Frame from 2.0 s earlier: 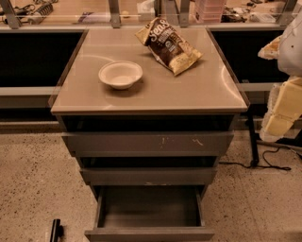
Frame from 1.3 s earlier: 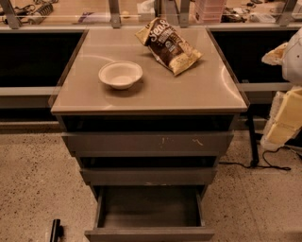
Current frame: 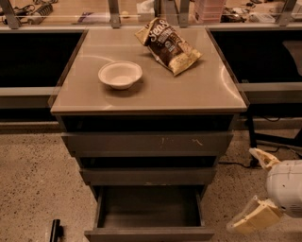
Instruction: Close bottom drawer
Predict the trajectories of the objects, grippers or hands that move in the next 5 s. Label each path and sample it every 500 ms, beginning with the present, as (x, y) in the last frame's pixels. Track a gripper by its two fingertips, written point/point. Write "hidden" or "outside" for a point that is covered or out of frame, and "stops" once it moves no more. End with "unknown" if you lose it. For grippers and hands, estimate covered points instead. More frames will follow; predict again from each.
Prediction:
robot gripper with yellow fingers: (251, 150)/(229, 228) (240, 162)/(226, 209) (232, 179)/(229, 188) (230, 184)/(230, 189) (223, 195)/(223, 200) (215, 205)/(215, 209) (211, 212)/(211, 216) (210, 215)/(210, 218) stops

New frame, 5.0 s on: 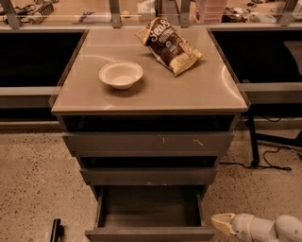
grey bottom drawer: (149, 214) (149, 214) (149, 214) (149, 212) (149, 209) (150, 205) (150, 199) (150, 195) (150, 191) (150, 188) (150, 184)
robot gripper with yellow fingers: (211, 217)/(211, 219) (209, 221)/(209, 224) (209, 229)/(209, 231) (209, 233)/(209, 236) (205, 230)/(205, 233) (201, 227)/(201, 230) (200, 220)/(200, 223) (200, 216)/(200, 219) (201, 213)/(201, 216) (199, 209)/(199, 212) (199, 205)/(199, 207)

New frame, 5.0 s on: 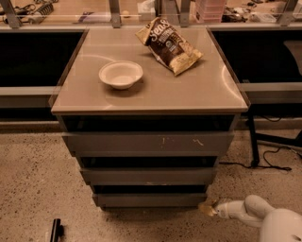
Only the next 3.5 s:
robot gripper with yellow fingers: (199, 205)/(199, 207) (199, 198)/(199, 201) (199, 196)/(199, 199) (202, 199)/(202, 202) (206, 206)/(206, 208) (208, 205)/(206, 210) (210, 203)/(203, 211) (221, 199)/(200, 216)

